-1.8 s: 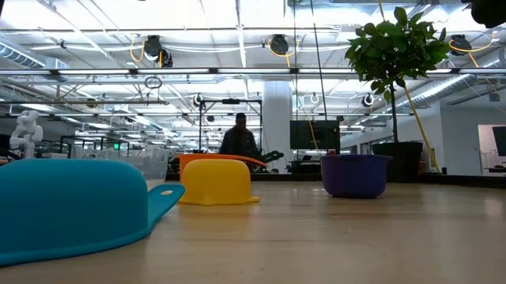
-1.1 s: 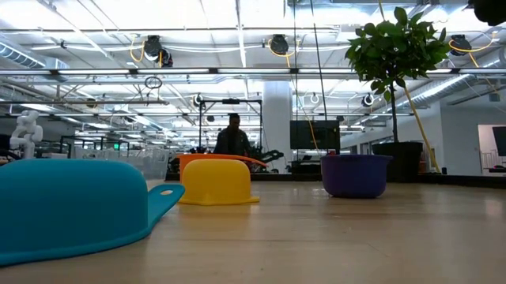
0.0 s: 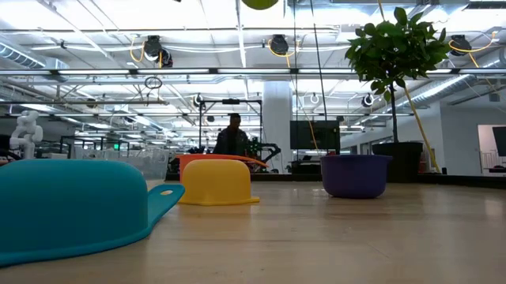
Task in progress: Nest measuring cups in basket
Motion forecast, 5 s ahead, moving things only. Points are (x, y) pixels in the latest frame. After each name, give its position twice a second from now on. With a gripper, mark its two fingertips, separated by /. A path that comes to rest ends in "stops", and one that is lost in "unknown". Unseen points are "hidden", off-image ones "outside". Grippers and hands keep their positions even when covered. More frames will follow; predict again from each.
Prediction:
green measuring cup: (260, 2) (260, 1) hidden hidden hidden (252, 15) (229, 52) (211, 95) (204, 121) stops
robot's right gripper: outside outside outside outside outside outside (274, 33)/(274, 33) (251, 73)/(251, 73) (244, 95)/(244, 95) (244, 99)/(244, 99) (246, 103)/(246, 103)

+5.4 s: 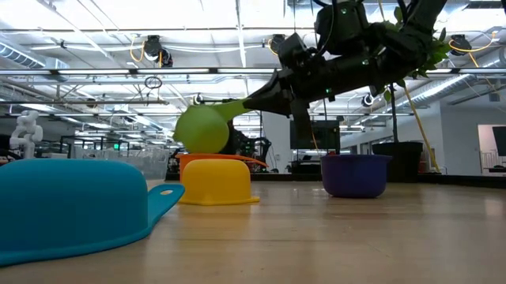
green measuring cup: (206, 126) (208, 131) (209, 137) (210, 143) (209, 158) (209, 166) stops
robot's right gripper: (246, 105)/(246, 105) (248, 110)/(248, 110) (248, 112)/(247, 109) (248, 115)/(248, 109) (251, 123)/(249, 115) (251, 122)/(250, 115) (251, 104)/(253, 105) (253, 120)/(260, 118) (259, 157)/(260, 157) (252, 152)/(252, 151) (251, 170)/(251, 170)

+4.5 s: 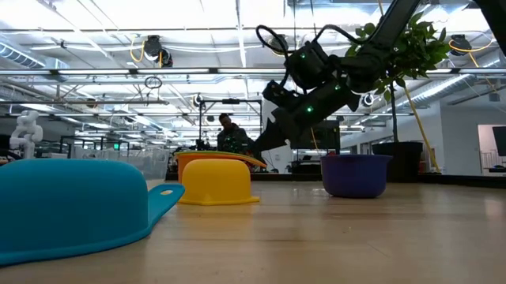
robot's right gripper: (252, 152)/(252, 151) (251, 170)/(251, 170) (252, 171)/(252, 171) (261, 147)/(261, 147) (259, 143)/(259, 143) (260, 162)/(260, 161) (258, 158)/(258, 158) (255, 137)/(255, 137) (302, 85)/(300, 89) (322, 101)/(319, 103) (311, 133)/(310, 134)

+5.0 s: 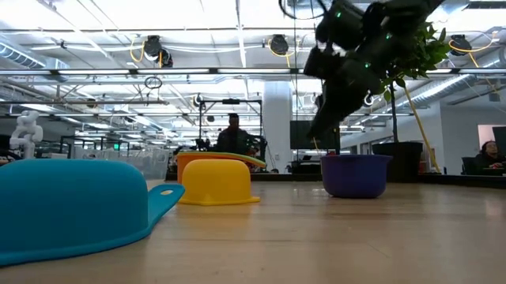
robot's right gripper: (311, 133)/(310, 134) (309, 158)/(306, 160) (336, 172)/(334, 174) (370, 187)/(370, 188) (367, 168)/(368, 169) (381, 133)/(382, 136) (417, 102)/(418, 109) (432, 108)/(435, 118) (430, 120)/(431, 132) (443, 146)/(430, 148) (448, 201)/(435, 194)

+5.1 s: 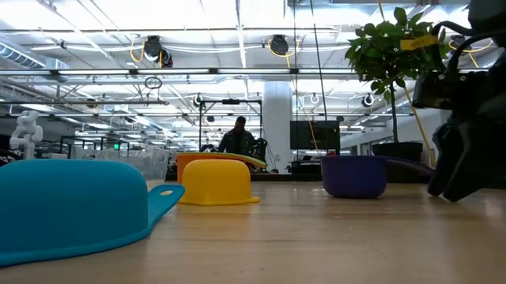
purple measuring cup: (361, 175) (361, 175) (361, 175) (359, 175) (358, 175) (347, 164) (328, 146) (293, 102) (260, 79) (235, 95) (210, 112)
robot's right gripper: (448, 202)/(434, 194) (483, 182)/(472, 184) (440, 172)/(421, 164) (431, 185)/(406, 178) (422, 177)/(398, 173) (413, 171)/(397, 169) (385, 149)/(374, 149) (326, 99)/(323, 103) (299, 68)/(301, 74) (267, 68)/(271, 74) (233, 117)/(239, 119)

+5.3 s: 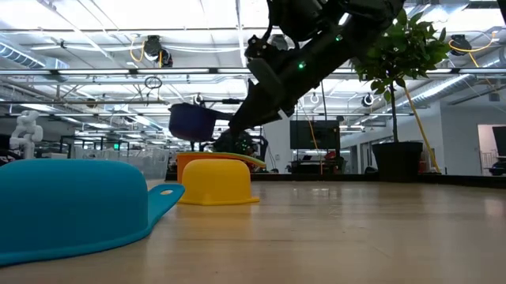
purple measuring cup: (195, 122) (201, 131) (205, 140) (206, 148) (207, 155) (207, 155) (207, 159) (206, 163) stops
robot's right gripper: (234, 127)/(239, 128) (243, 139)/(248, 139) (246, 142)/(250, 143) (246, 142)/(251, 143) (247, 144)/(252, 145) (247, 145)/(252, 145) (247, 144)/(251, 146) (248, 147)/(256, 149) (254, 153)/(260, 152) (252, 173)/(259, 168) (248, 169)/(254, 165)

